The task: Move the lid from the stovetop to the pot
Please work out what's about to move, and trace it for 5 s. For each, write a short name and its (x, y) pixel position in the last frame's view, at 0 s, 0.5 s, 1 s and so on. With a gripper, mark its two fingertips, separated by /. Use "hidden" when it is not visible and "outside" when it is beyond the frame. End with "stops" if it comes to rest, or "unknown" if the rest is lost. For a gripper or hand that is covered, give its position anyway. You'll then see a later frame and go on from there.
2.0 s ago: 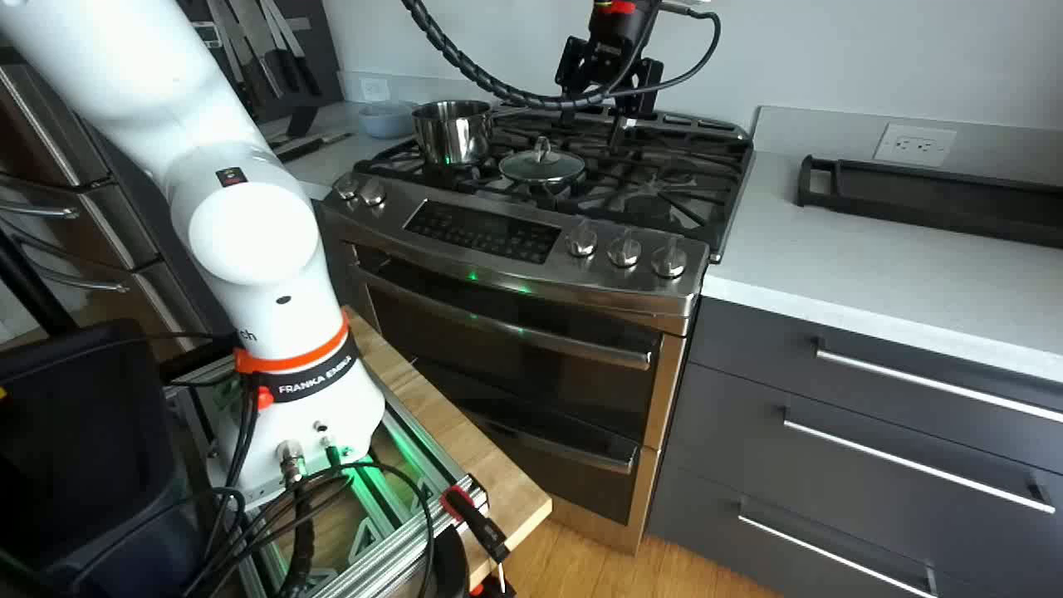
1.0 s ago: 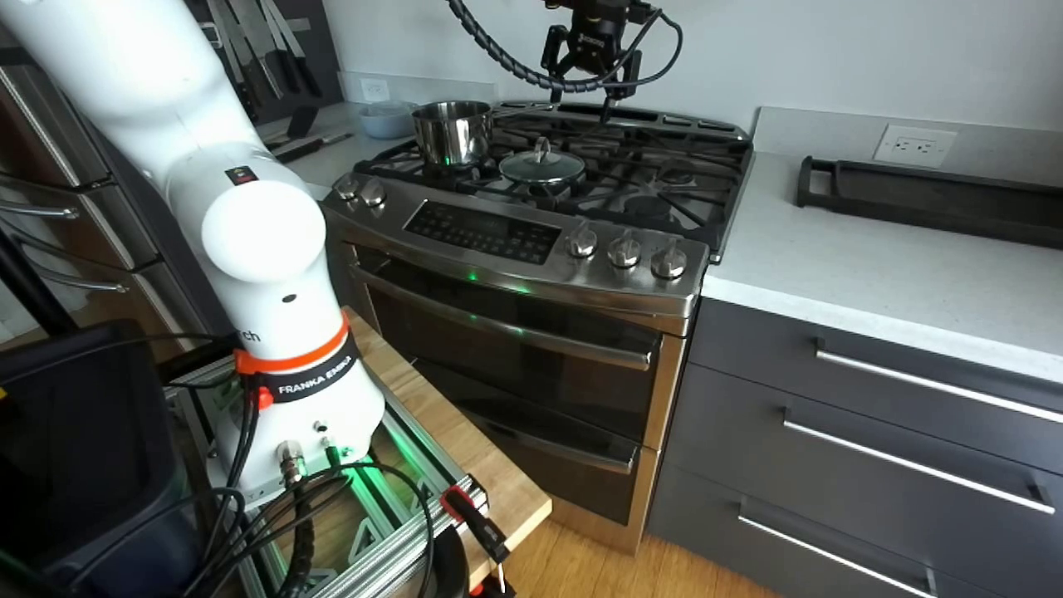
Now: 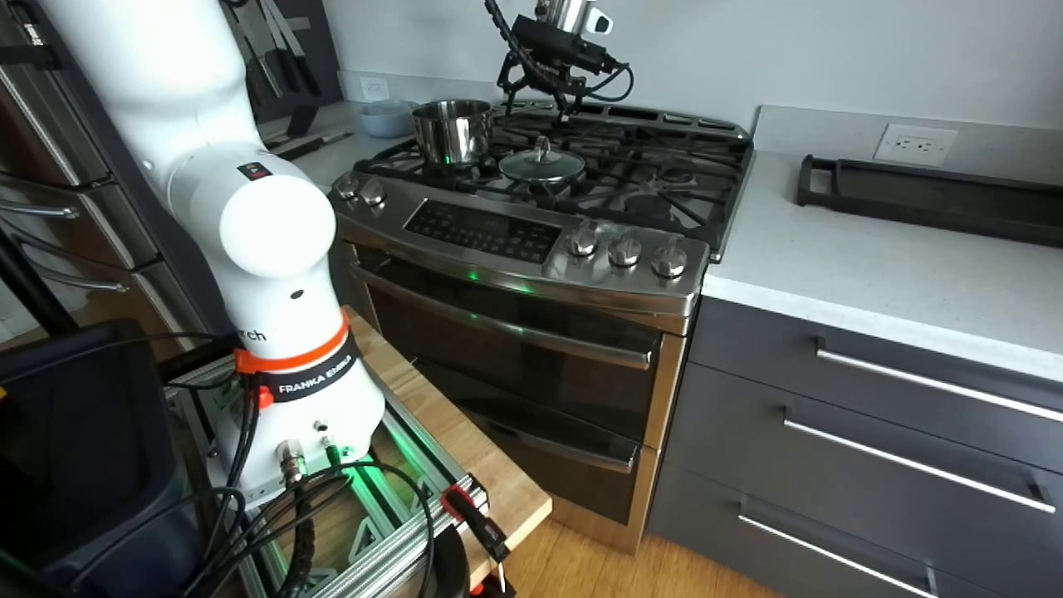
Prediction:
glass pot lid: (541, 163) (541, 163) (541, 163) (542, 163) (545, 163) (546, 163) (537, 150) (527, 135) (521, 125) (515, 115) (505, 97)
gripper: (553, 132)/(510, 117) (552, 141)/(509, 130) (567, 141)/(525, 136) (562, 147)/(533, 144) (549, 148)/(542, 147) (551, 148)/(544, 147) (550, 132)/(543, 131) (534, 121)/(527, 119) (524, 108)/(517, 106) (519, 102)/(511, 100) (509, 80)/(502, 78)

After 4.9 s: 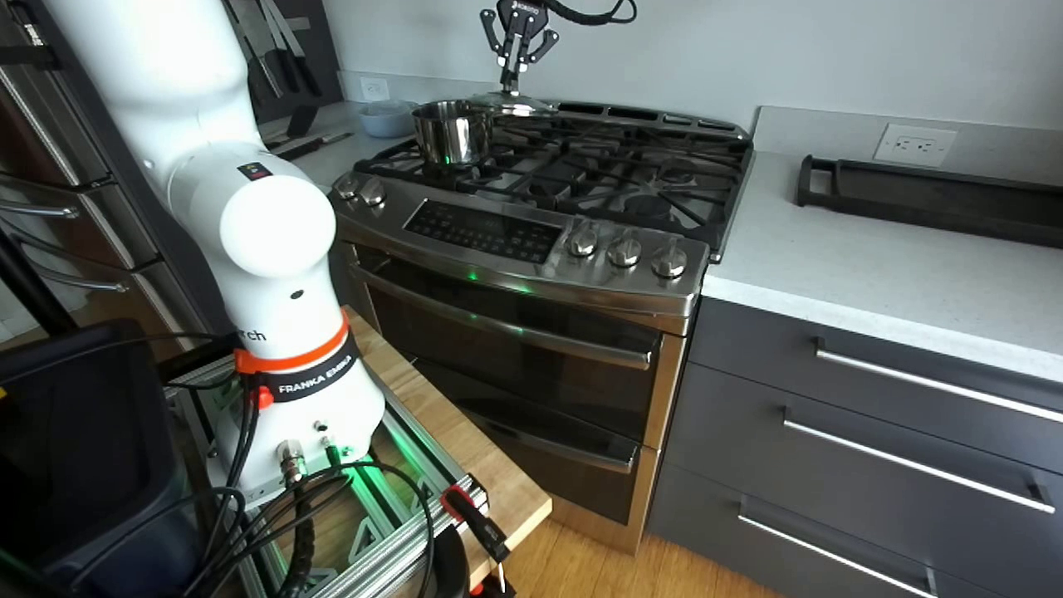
glass pot lid: (508, 101) (495, 86) (481, 78) (468, 81) (455, 85) (451, 86) (454, 93) stops
gripper: (513, 87)/(505, 85) (497, 67)/(490, 66) (486, 63)/(479, 62) (471, 68)/(464, 67) (457, 69)/(451, 68) (450, 69)/(443, 69) (456, 77)/(449, 77) (458, 84)/(452, 84) stops

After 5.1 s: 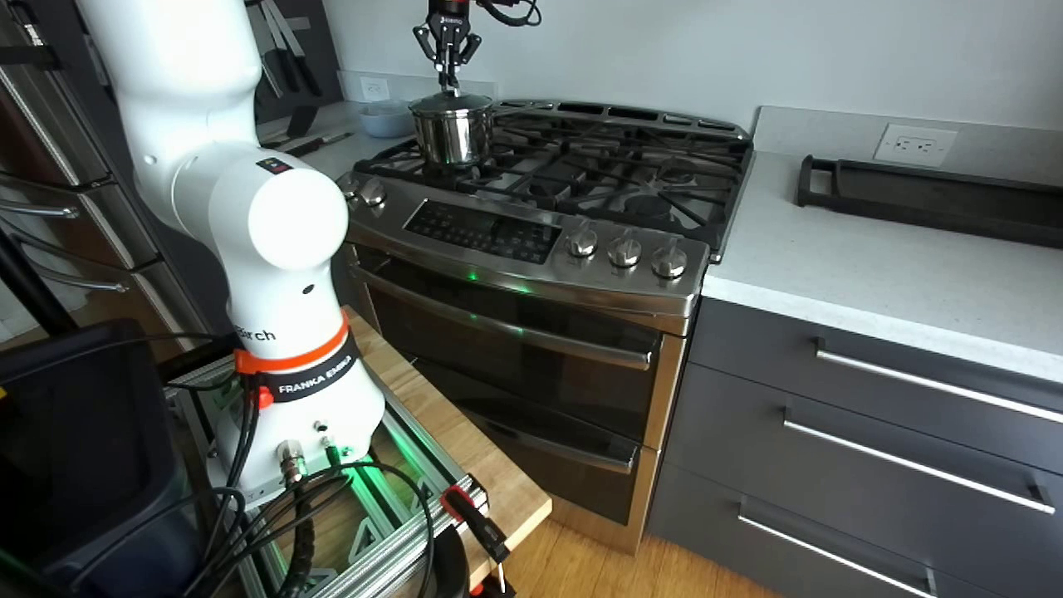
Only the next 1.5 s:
gripper: (451, 86)/(445, 85) (451, 88)/(445, 88) (460, 81)/(441, 81) (494, 21)/(451, 25)

